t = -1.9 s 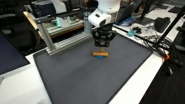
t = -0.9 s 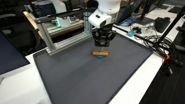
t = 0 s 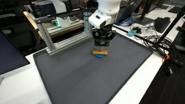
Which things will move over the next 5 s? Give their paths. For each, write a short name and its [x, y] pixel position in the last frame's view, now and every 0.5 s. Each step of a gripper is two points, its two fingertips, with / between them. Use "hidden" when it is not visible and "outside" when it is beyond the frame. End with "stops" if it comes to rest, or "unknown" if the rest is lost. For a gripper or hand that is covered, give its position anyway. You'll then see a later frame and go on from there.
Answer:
wooden roller with black mount: [101, 49] [101, 49] [100, 47] [100, 46] [98, 39] [103, 42] [100, 48] [98, 48] [98, 48] [99, 49] [99, 50]
gripper: [98, 43]/[105, 44] [98, 43]/[105, 43] [98, 42]/[104, 43] [98, 41]/[104, 41] [94, 32]/[100, 32] [104, 30]/[110, 29] [98, 40]/[104, 39] [96, 41]/[101, 39] [97, 41]/[102, 40] [97, 42]/[103, 41] [97, 43]/[103, 41]

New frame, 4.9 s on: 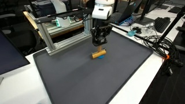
wooden roller with black mount: [99, 50] [99, 50] [100, 50] [100, 51] [100, 51] [101, 51] [103, 55] [106, 57] [110, 49] [105, 46] [101, 48]
gripper: [97, 43]/[103, 41] [98, 43]/[103, 42] [98, 43]/[103, 42] [98, 44]/[104, 42] [98, 44]/[104, 42] [99, 44]/[104, 43] [101, 47]/[107, 45] [103, 49]/[109, 47] [105, 40]/[113, 38] [102, 36]/[109, 36] [98, 37]/[104, 40]

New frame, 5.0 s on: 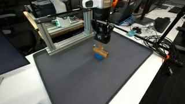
gripper: [98, 37]/[104, 40] [98, 38]/[103, 41] [97, 41]/[102, 44] [98, 41]/[103, 44] stops

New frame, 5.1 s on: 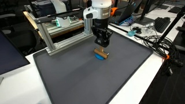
wooden roller with black mount: [101, 50] [101, 50] [101, 51] [100, 51] [100, 51] [100, 51] [99, 52] [96, 54] [93, 51] [91, 41] [89, 31]
gripper: [98, 41]/[103, 44] [98, 42]/[104, 44] [99, 42]/[104, 44] [98, 42]/[103, 45] [98, 42]/[103, 45] [98, 42]/[103, 45] [97, 43]/[102, 46] [93, 47]/[98, 50] [91, 42]/[96, 45] [94, 28]/[101, 30] [90, 20]/[96, 21]

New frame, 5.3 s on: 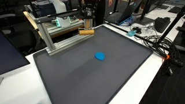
wooden roller with black mount: [87, 26] [85, 25] [84, 24] [83, 22] [81, 20] [80, 19] stops
gripper: [84, 16]/[91, 16] [80, 14]/[85, 13] [80, 15]/[86, 14] [81, 11]/[86, 11] [78, 11]/[83, 10] [76, 10]/[81, 9] [74, 9]/[81, 8] [74, 4]/[83, 3] outside outside [99, 10]/[109, 9]

